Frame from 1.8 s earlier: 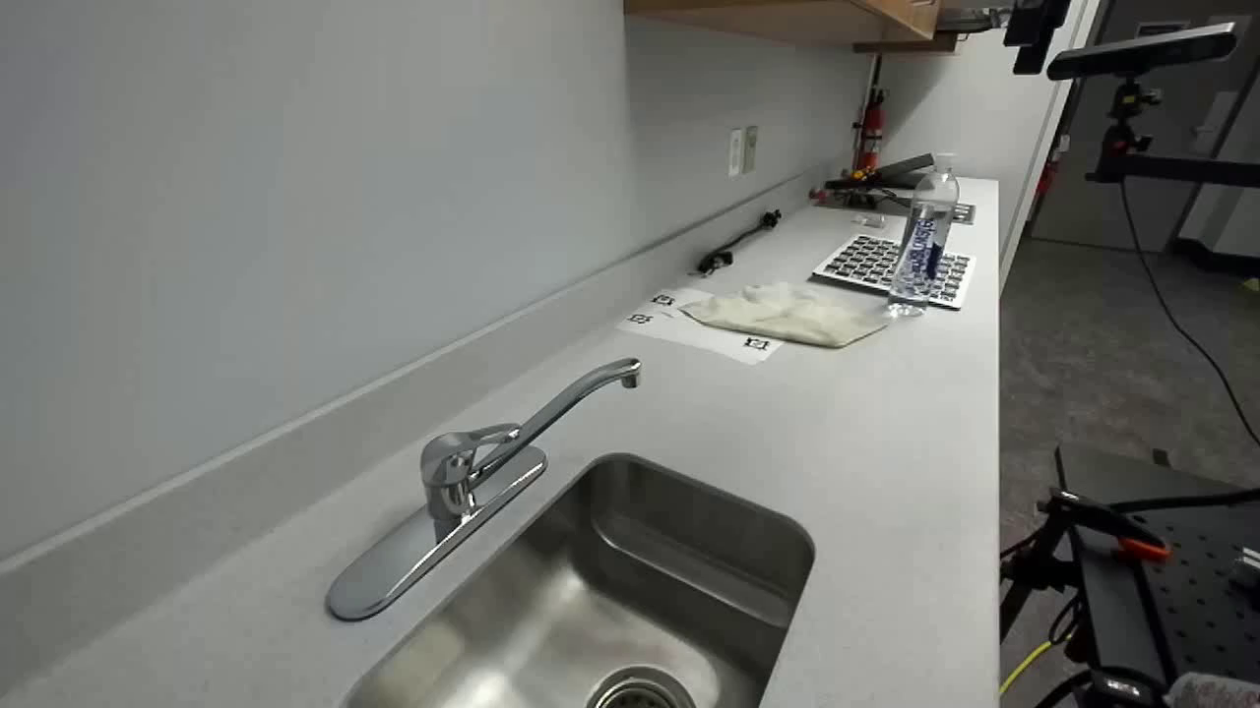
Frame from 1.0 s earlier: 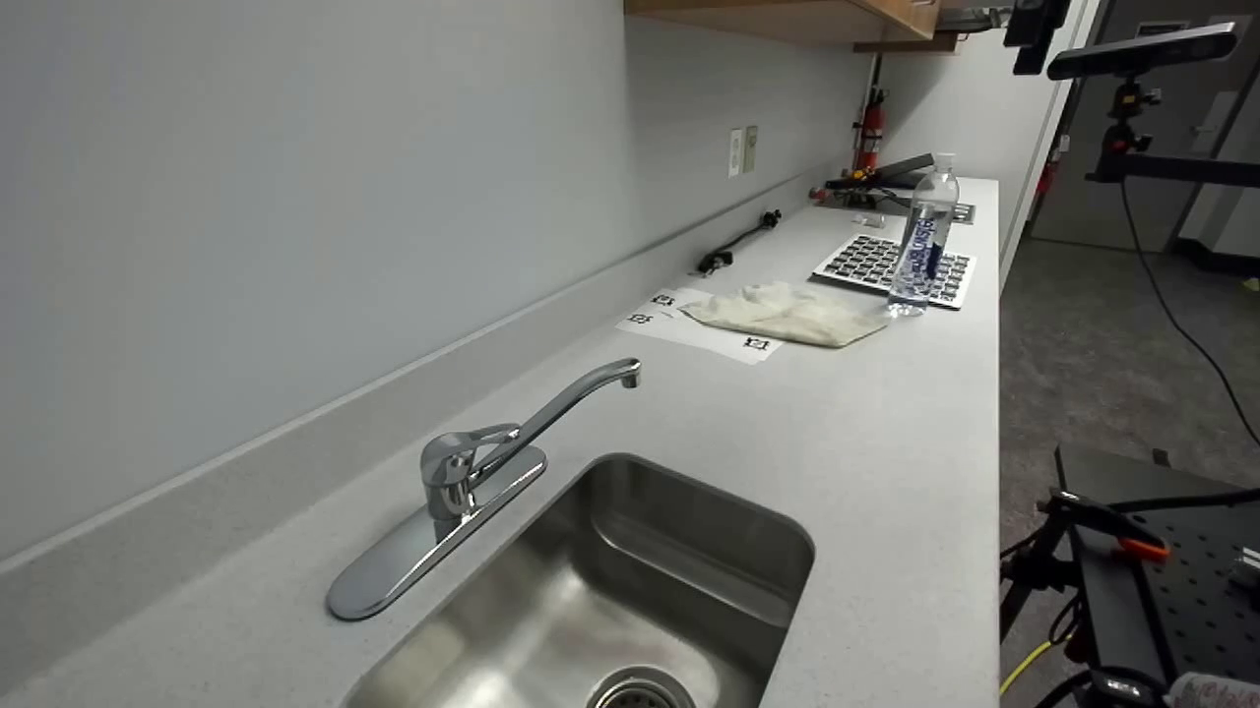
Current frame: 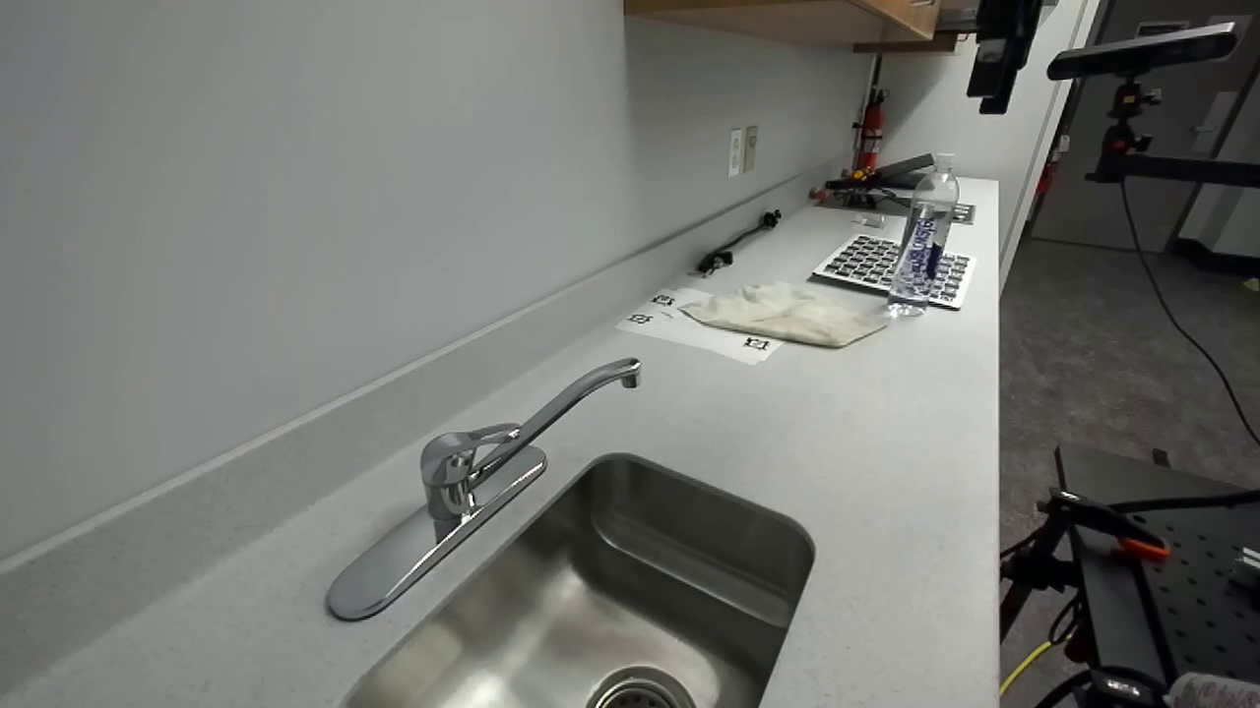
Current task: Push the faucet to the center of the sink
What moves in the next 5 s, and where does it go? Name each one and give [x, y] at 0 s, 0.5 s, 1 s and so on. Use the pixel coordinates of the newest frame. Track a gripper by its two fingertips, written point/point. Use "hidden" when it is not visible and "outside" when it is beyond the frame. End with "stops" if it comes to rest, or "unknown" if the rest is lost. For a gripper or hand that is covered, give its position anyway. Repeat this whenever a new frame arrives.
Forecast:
gripper: [995, 114]/[983, 101] [943, 199]/[930, 202] [926, 239]/[916, 250] [927, 238]/[916, 250] [900, 253]/[887, 266] [805, 289]/[777, 299] [726, 308]/[683, 314] [681, 327]/[629, 333] [645, 329]/[584, 332] [637, 346]/[570, 348] [636, 345]/[569, 347]

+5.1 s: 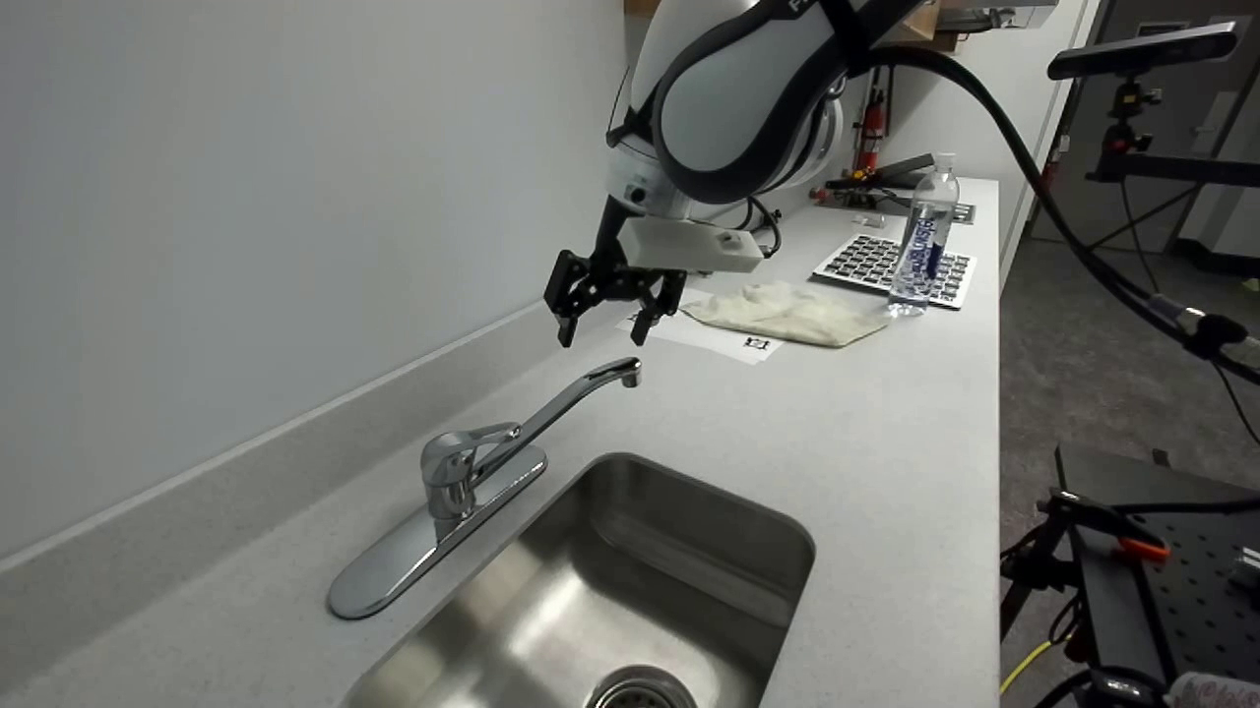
gripper: [635, 343]/[568, 345] [602, 338]/[568, 338] [581, 363]/[580, 363] [581, 387]/[581, 387] [598, 384]/[597, 384] [640, 399]/[640, 400] [674, 455]/[673, 455] [687, 449]/[687, 449] [671, 394]/[671, 394] [625, 372]/[624, 373] [611, 394]/[611, 394]

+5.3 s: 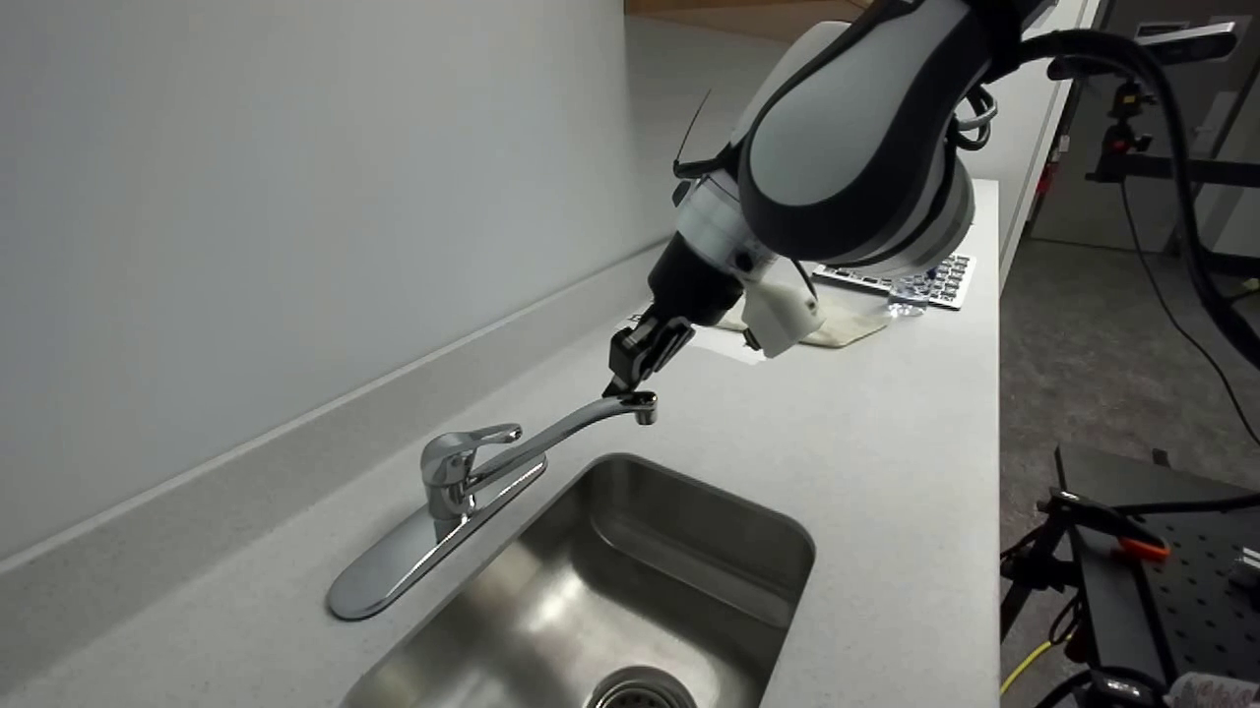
chrome faucet spout: [559, 435] [555, 451] [550, 467] stops
gripper: [612, 404]/[611, 404] [611, 436]/[610, 436] [614, 465]/[613, 465] [631, 496]/[630, 496] [649, 537]/[649, 537] [664, 491]/[664, 491] [627, 400]/[627, 400] [617, 312]/[616, 312] [611, 273]/[611, 273] [615, 270]/[611, 269] [633, 270]/[619, 264]

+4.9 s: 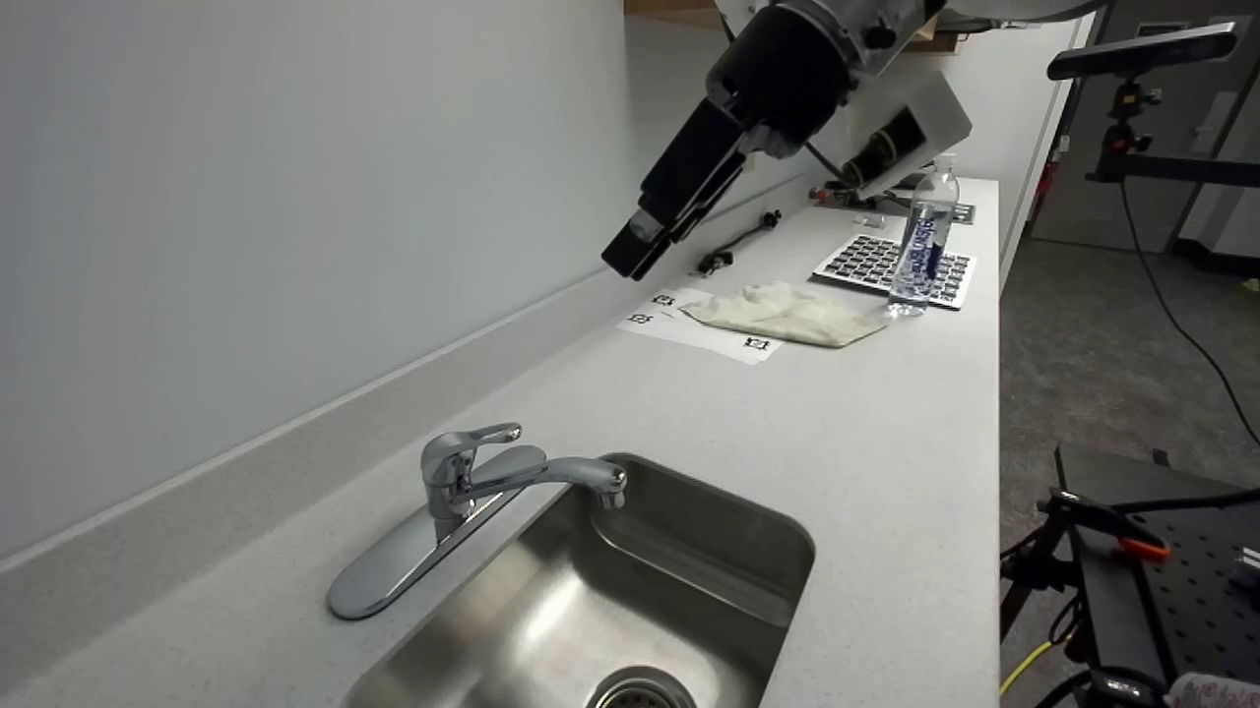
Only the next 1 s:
gripper: [629, 274]/[617, 270] [647, 257]/[630, 247] [662, 250]/[646, 240]

